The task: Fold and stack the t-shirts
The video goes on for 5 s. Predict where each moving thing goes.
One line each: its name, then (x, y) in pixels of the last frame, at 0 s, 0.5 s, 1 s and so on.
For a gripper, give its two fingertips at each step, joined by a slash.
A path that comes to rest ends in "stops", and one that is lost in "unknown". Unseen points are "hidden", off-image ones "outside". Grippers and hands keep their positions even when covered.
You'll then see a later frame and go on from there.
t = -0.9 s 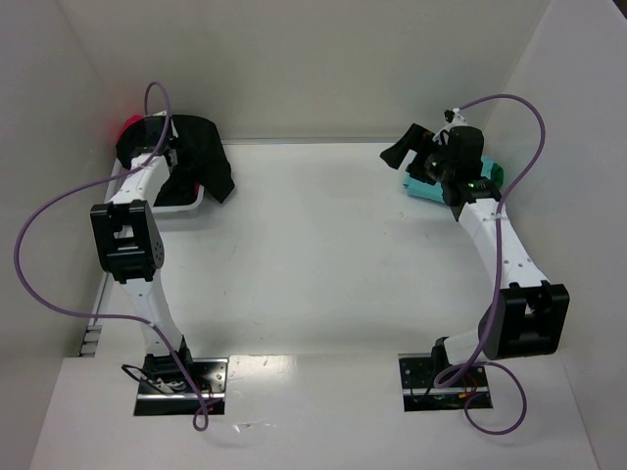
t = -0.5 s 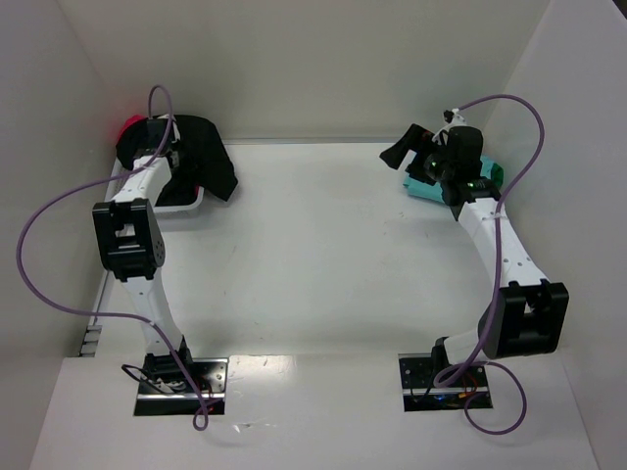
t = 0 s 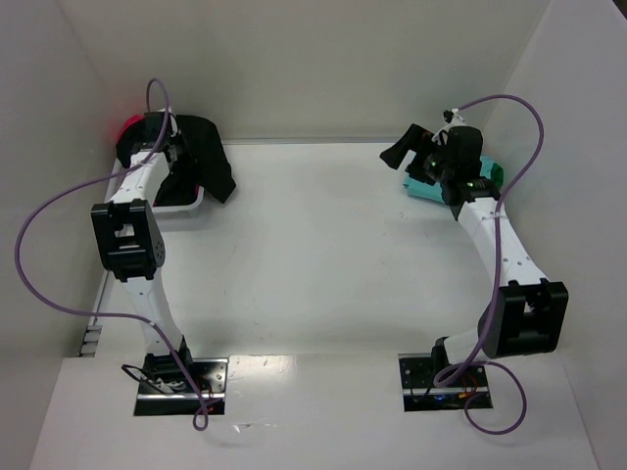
black t-shirt: (181, 159) (188, 94) (294, 219) (335, 269) (334, 268) (334, 268) (336, 260) (341, 216) (344, 173) (351, 170) (360, 173)
robot's left gripper: (191, 164)/(191, 164) (204, 55)/(204, 55) (302, 151)/(303, 151) (279, 218)/(306, 227) (269, 236)/(297, 242) (267, 235)/(295, 241) (261, 238)/(289, 243) (271, 214)/(299, 220) (293, 190)/(318, 197) (290, 212)/(315, 216) (304, 237)/(315, 239)
robot's right gripper: (382, 154)/(406, 166) (382, 117)/(408, 126) (389, 141)/(416, 151) (385, 180)/(413, 188) (345, 244)/(371, 249) (339, 255)/(359, 259) (343, 237)/(343, 237) (335, 115)/(335, 115) (346, 76)/(346, 76) (358, 73)/(358, 73) (370, 74)/(370, 74)

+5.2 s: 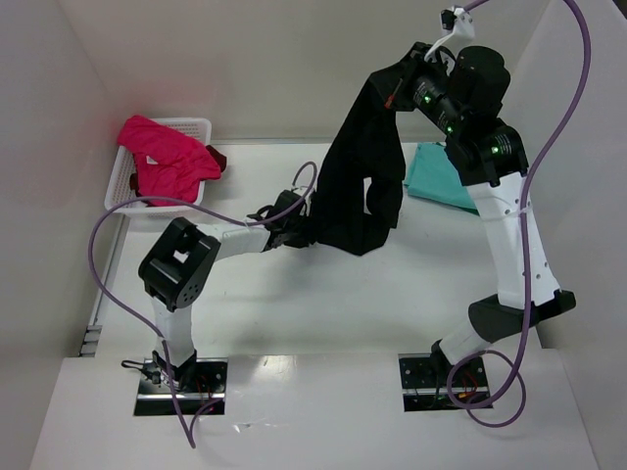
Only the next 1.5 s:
robot's right gripper: (371, 74)/(371, 74) (375, 79)/(375, 79) (372, 85)/(372, 85) (377, 89)/(377, 89)

